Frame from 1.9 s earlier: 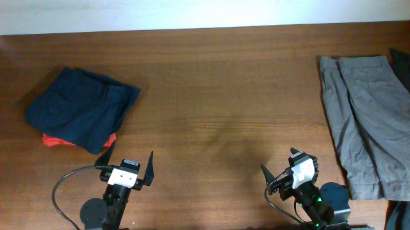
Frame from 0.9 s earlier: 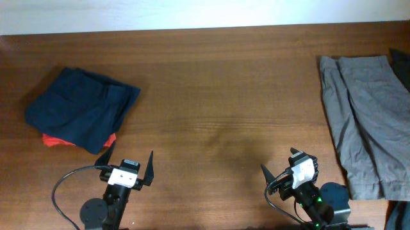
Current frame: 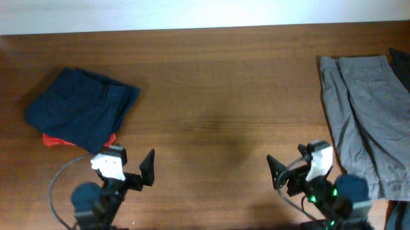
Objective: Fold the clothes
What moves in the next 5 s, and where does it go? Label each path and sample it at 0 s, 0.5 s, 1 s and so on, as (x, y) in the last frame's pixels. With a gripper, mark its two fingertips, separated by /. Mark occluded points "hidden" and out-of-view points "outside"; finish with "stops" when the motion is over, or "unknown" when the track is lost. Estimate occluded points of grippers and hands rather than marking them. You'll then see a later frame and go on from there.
gray shorts: (374, 128) (374, 128) (374, 128) (374, 128) (374, 128) (313, 114) (267, 113) (250, 118) (250, 118) (251, 118) (248, 113)
robot's left gripper: (120, 144)/(151, 149) (102, 106)/(138, 111) (101, 98)/(138, 104) (104, 98)/(140, 103) (105, 98)/(140, 103) (104, 95)/(140, 101) (99, 94)/(136, 99) (104, 101)/(138, 104) (99, 91)/(135, 93) stops
robot's right gripper: (269, 156)/(298, 145) (259, 112)/(288, 108) (321, 61)/(346, 71) (315, 77)/(334, 84) (325, 87)/(326, 87) (269, 45)/(269, 45) (195, 117)/(204, 111) (210, 99)/(228, 90) (190, 129)/(202, 115) (194, 118)/(203, 107) (208, 76)/(208, 76)

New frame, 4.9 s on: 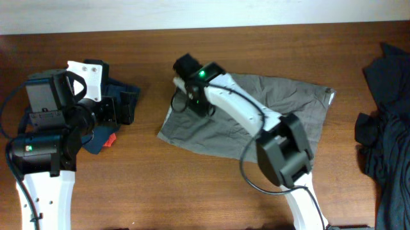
gray shorts: (251, 118) (244, 102) (245, 103) (245, 103) (246, 102) (250, 96) (251, 95) (251, 95) (255, 96) (259, 96) (240, 108)
robot's left gripper: (99, 94)/(135, 96) (100, 96)/(136, 99) (100, 97)/(136, 100) (100, 96)/(136, 99) (100, 96)/(136, 99) (101, 101)/(136, 103) (107, 102)/(140, 103) (142, 110)/(168, 112) (146, 117)/(171, 118) (171, 113)/(175, 114) (144, 125)/(144, 125)
robot's right gripper: (204, 106)/(204, 106) (240, 16)/(266, 4) (266, 84)/(291, 79) (258, 121)/(277, 117) (281, 102)/(281, 102) (366, 54)/(386, 71) (327, 63)/(348, 73) (307, 84)/(318, 88) (329, 93)/(343, 98) (321, 92)/(337, 100) (316, 106)/(326, 111)

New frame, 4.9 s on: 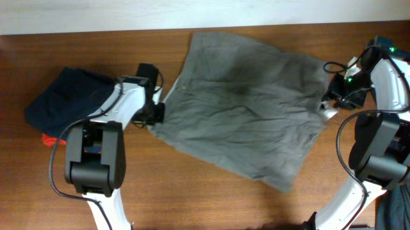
gray shorts: (243, 107) (231, 111) (231, 111) (231, 111) (231, 111) (231, 111) (231, 111) (232, 111) (232, 111) (238, 113) (237, 115)
robot's left gripper: (151, 124)/(151, 124) (139, 126)/(139, 126) (138, 126)/(138, 126) stops
robot's right gripper: (321, 102)/(330, 107) (298, 102)/(309, 106) (305, 92)/(318, 99) (296, 87)/(305, 92) (296, 86)/(307, 94) (294, 83)/(303, 91) (318, 82)/(318, 82) (317, 85)/(335, 96) (300, 105)/(302, 106) (308, 126)/(309, 126) (308, 108)/(315, 113)

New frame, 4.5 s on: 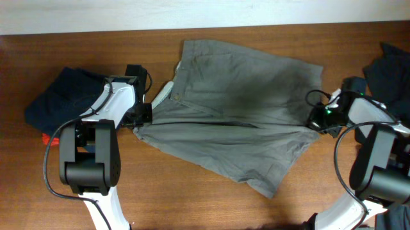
gray shorts: (238, 113) (237, 115) (237, 116) (236, 116) (234, 116) (229, 113) (208, 101) (207, 101) (206, 101) (209, 100) (212, 101)
robot's left gripper: (138, 126)/(138, 126) (137, 129)/(137, 129) (165, 101)/(165, 101) (153, 125)/(159, 126) (170, 83)/(171, 84) (202, 86)/(202, 86) (167, 77)/(167, 77) (163, 82)/(163, 82) (163, 83)/(163, 83) (158, 76)/(158, 76) (144, 68)/(147, 68)
robot's right gripper: (308, 126)/(309, 126) (308, 108)/(315, 113) (289, 109)/(289, 109) (288, 110)/(291, 112) (286, 113)/(292, 116) (286, 117)/(292, 120) (287, 118)/(293, 122) (262, 133)/(276, 136) (243, 163)/(258, 166) (254, 170)/(256, 171) (288, 162)/(297, 167)

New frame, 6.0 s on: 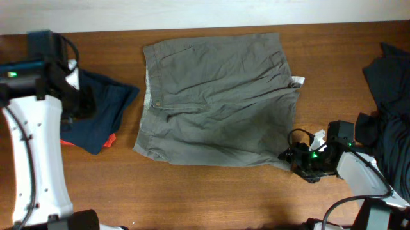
gray shorts: (218, 103) (218, 103) (219, 105) (231, 107) (231, 107) (232, 106) (232, 106) (232, 106) (231, 106) (228, 107) (224, 109)
robot's left gripper: (80, 117)/(92, 114) (119, 150)/(128, 147) (128, 152)/(137, 150) (150, 151)/(160, 150) (154, 179)/(170, 173) (160, 169)/(167, 166) (152, 167)/(162, 166) (153, 172)/(168, 170) (151, 167)/(164, 162) (158, 161)/(160, 160) (142, 156)/(142, 156)
robot's right gripper: (279, 157)/(292, 169) (275, 158)/(285, 171) (289, 170)/(289, 170) (313, 157)/(313, 157) (314, 157)/(314, 157) (314, 157)/(314, 157) (314, 158)/(314, 158) (314, 158)/(314, 158) (313, 157)/(313, 157) stops

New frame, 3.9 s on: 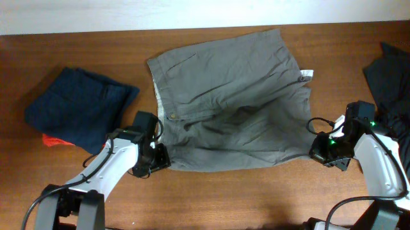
gray shorts: (232, 106) (228, 107) (225, 108) (225, 116) (228, 122) (227, 122) (224, 121) (223, 120) (223, 120) (221, 120) (218, 121)
robot's left gripper: (151, 170)/(168, 164) (153, 163)/(161, 160) (148, 166)/(148, 166) (132, 164)/(132, 164) (133, 168)/(133, 168) (134, 139)/(134, 139) (132, 126)/(135, 125) (113, 134)/(136, 131) (136, 118)/(136, 118) (152, 137)/(152, 137) (142, 141)/(146, 141)
robot's right gripper: (313, 157)/(313, 157) (312, 157)/(312, 157) (309, 158)/(309, 158) (337, 135)/(337, 135) (332, 101)/(332, 101) (294, 73)/(294, 73) (283, 66)/(283, 66) (286, 75)/(301, 78) (284, 103)/(284, 103) (278, 131)/(278, 131) (284, 128)/(284, 128)

